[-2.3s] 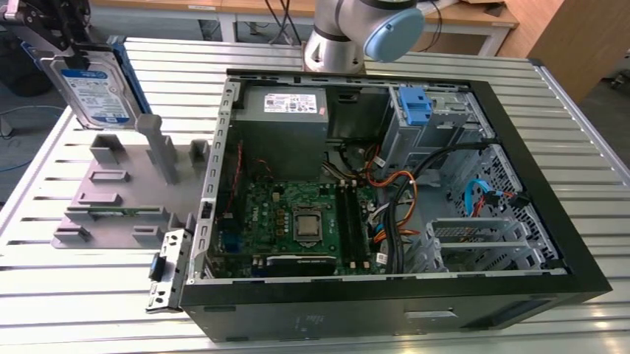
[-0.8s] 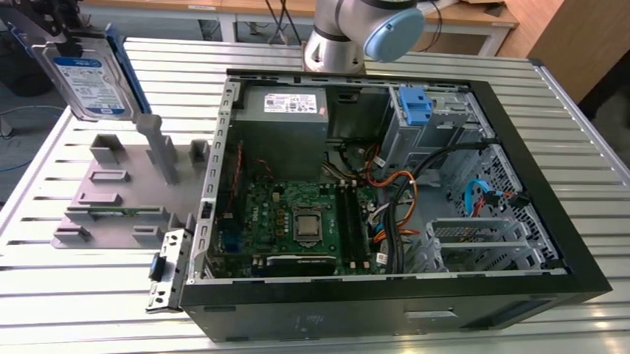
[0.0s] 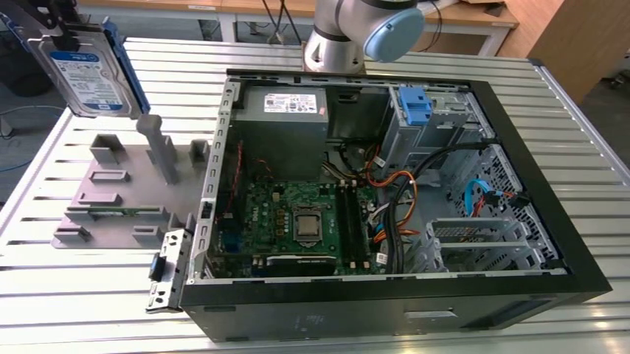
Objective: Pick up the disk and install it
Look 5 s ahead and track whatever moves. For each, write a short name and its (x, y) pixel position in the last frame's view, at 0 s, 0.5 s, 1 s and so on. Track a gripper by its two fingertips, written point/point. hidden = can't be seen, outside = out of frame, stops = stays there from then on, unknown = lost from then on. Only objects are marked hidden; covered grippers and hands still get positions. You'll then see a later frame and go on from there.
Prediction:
hard disk in blue caddy: (87, 70) (86, 68) (85, 67) (84, 66) (84, 65) (83, 63) (82, 62) (82, 61) (80, 59) stops
gripper: (66, 62)/(59, 75) (66, 61)/(58, 75) (65, 61)/(58, 74) (63, 58)/(56, 71) (62, 55)/(54, 68) (61, 55)/(54, 68) (61, 54)/(53, 67) (60, 52)/(52, 65) (58, 50)/(51, 63) stops

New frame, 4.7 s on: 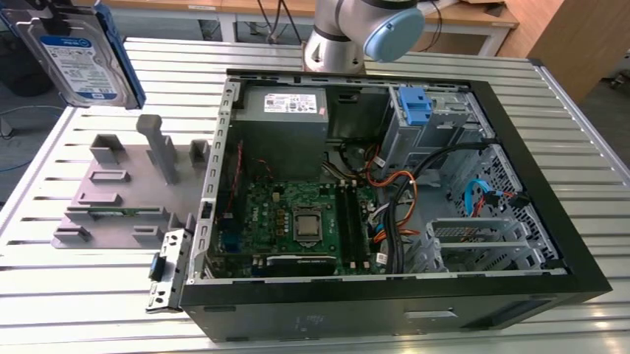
hard disk in blue caddy: (79, 56) (78, 55) (77, 54) (76, 52) (76, 51) (75, 50) (74, 48) (73, 45) (71, 42) (69, 38) (66, 33)
gripper: (57, 48)/(49, 61) (55, 45)/(47, 59) (55, 45)/(47, 58) (54, 44)/(46, 58) (54, 43)/(46, 57) (53, 42)/(45, 55) (51, 39)/(43, 52) (49, 36)/(40, 49) (47, 33)/(38, 46) (45, 30)/(36, 43) (42, 25)/(33, 38)

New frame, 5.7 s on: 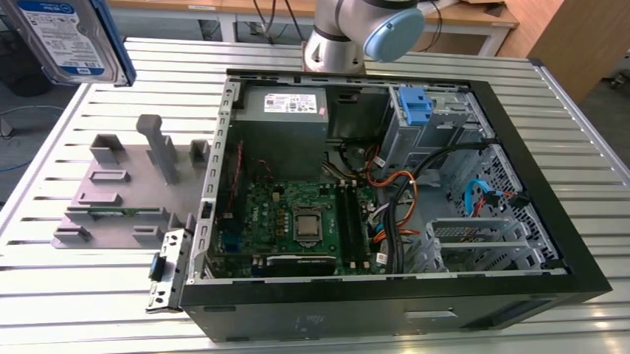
hard disk in blue caddy: (62, 27) (59, 21) (57, 16) (55, 13) (53, 10) (52, 7) (52, 6) (54, 5) (60, 5) (67, 6) (74, 6)
gripper: (35, 15)/(26, 28) (31, 9)/(21, 22) (27, 2)/(16, 15) outside/(11, 7) outside/(6, 0) outside outside outside outside outside outside

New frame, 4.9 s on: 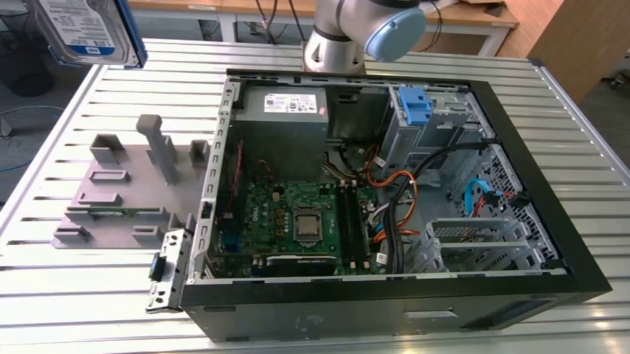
hard disk in blue caddy: (73, 6) (81, 6) (88, 6) (93, 6) (96, 6) (100, 6) (105, 6) (110, 7) (115, 7) (126, 7) (138, 8)

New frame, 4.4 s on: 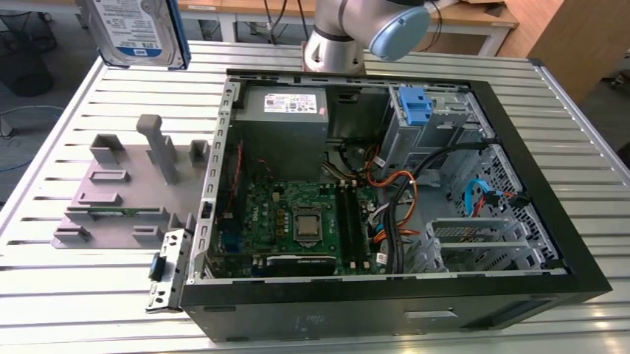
hard disk in blue caddy: (123, 7) (136, 8) (149, 9) (163, 10) (166, 13) (168, 16) (174, 19) (185, 24) (204, 27) (225, 30) (245, 32)
gripper: outside outside outside outside outside outside outside/(140, 4) outside/(152, 7) outside/(173, 9) outside/(195, 10) outside/(218, 10)

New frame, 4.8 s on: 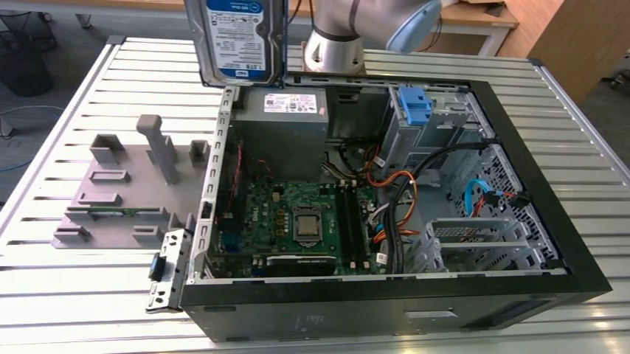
hard disk in blue caddy: (237, 31) (256, 33) (274, 35) (293, 36) (315, 39) (336, 41) (354, 42) (364, 42) (365, 43) (366, 48) (367, 53)
gripper: outside/(209, 10) outside/(231, 11) outside/(254, 11) outside/(276, 11) outside/(298, 11) outside/(320, 11) outside/(342, 11) outside/(355, 10) outside/(356, 11) (354, 3)/(357, 16) (356, 9)/(359, 23)

